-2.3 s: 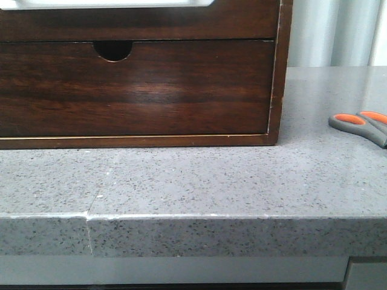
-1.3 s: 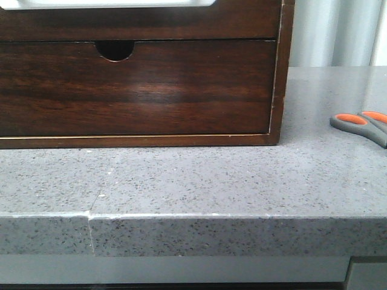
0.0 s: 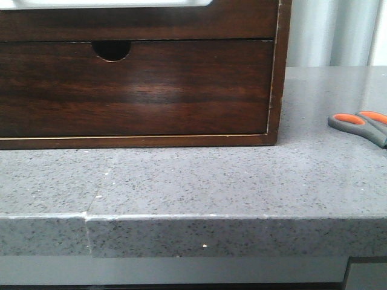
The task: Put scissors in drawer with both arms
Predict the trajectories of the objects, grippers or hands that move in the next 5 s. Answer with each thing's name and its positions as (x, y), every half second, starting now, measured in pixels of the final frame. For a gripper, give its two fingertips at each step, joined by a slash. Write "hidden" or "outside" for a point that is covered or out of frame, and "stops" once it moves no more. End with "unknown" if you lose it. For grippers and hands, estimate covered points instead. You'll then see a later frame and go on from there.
grey and orange scissors: (366, 127) (371, 126) (371, 126) (371, 126) (374, 126) (375, 126) (375, 126) (375, 126) (379, 124) (382, 123) (383, 123)
wooden drawer with white handle: (129, 17) (135, 16) (135, 16) (135, 16) (139, 16) (145, 17) (154, 14) (157, 24) (168, 25) (176, 25) (180, 25)
left gripper: outside outside outside (56, 13)/(48, 8) (62, 3)/(56, 0) (34, 2)/(28, 0) outside outside outside outside outside

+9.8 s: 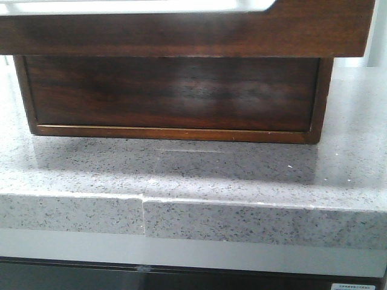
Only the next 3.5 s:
wooden drawer with white handle: (184, 25) (182, 25) (183, 25) (191, 25) (198, 24) (195, 24) (192, 25) (188, 25)

